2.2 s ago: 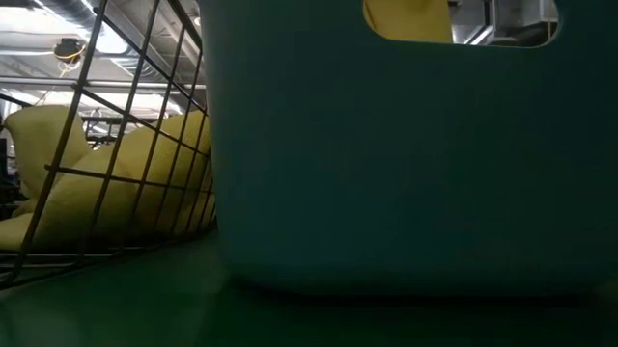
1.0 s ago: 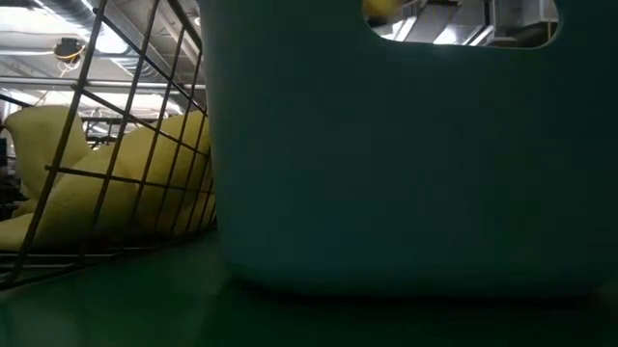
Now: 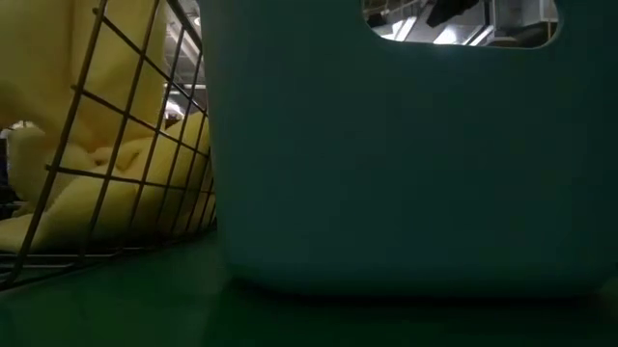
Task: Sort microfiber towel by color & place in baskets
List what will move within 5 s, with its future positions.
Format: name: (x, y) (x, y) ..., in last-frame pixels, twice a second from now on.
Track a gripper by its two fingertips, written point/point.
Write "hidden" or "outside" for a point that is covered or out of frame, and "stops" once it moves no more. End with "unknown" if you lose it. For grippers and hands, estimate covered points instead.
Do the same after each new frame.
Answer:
yellow microfiber towel: (82, 63) (82, 87) (82, 111) (82, 135) stops
light green microfiber towel: hidden hidden hidden hidden hidden hidden hidden hidden hidden (530, 25) (460, 27)
left gripper: outside outside outside (95, 60)/(145, 58) (93, 60)/(148, 57) (92, 60)/(151, 56) (93, 58)/(150, 54) (102, 49)/(151, 46) outside outside outside
right gripper: (428, 23)/(436, 27) (449, 36)/(468, 40) (471, 49)/(500, 53) (492, 63)/(531, 66) outside outside outside outside outside outside outside

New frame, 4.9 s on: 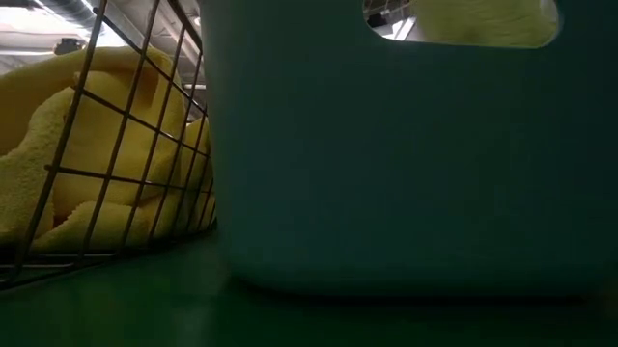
light green microfiber towel: (481, 27) (426, 27) (412, 27) (395, 27) (384, 27) hidden (173, 69) (170, 109) (174, 130) (174, 130) hidden
left gripper: outside outside outside outside outside outside outside (166, 73)/(188, 74) (159, 92)/(195, 94) (154, 88)/(190, 90) (124, 68)/(162, 63)

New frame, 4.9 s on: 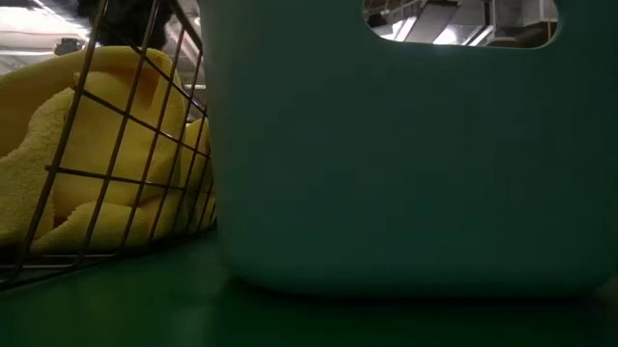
left gripper: (121, 66)/(159, 60) (149, 87)/(179, 84) (164, 106)/(192, 101) (176, 123)/(203, 116) (182, 121)/(209, 112) (183, 120)/(210, 111) (175, 96)/(196, 91) (198, 67)/(212, 63) outside outside outside

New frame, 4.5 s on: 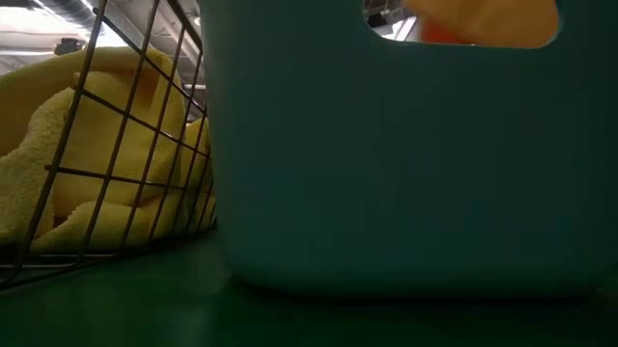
orange microfiber towel: (485, 14) (477, 9) (468, 3) (462, 4) (460, 16) (457, 27) (443, 43) (425, 58) hidden hidden hidden
right gripper: outside outside outside outside outside outside outside outside (381, 42)/(402, 40) (432, 48)/(447, 50) (449, 68)/(474, 69)

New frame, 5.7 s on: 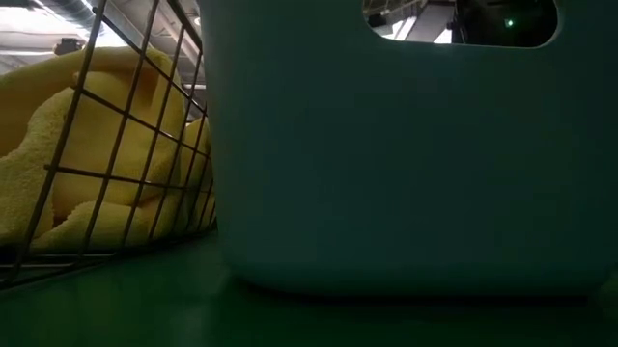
yellow microfiber towel: (82, 135) (82, 135) (82, 135) (82, 135) (82, 135) (82, 135) (82, 135) (80, 138) (70, 152) stops
yellow microfiber towel: hidden hidden (408, 51) (379, 39) (385, 21) (369, 18) (352, 14) hidden (60, 34) (82, 38) (104, 42)
right gripper: (473, 96)/(512, 96) (449, 82)/(468, 85) (430, 46)/(454, 50) outside outside outside outside outside outside outside outside

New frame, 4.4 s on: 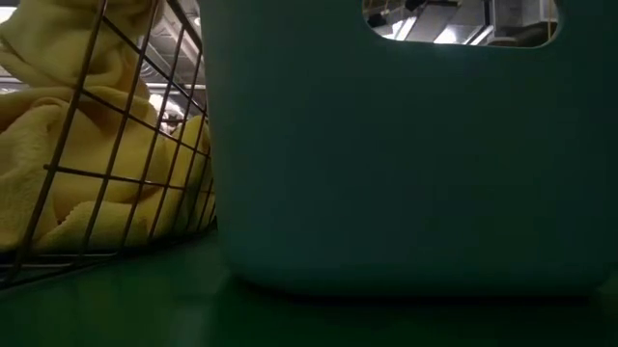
yellow microfiber towel: (77, 37) (100, 41) (122, 46) (134, 48) (130, 48) (108, 64) (101, 64) stops

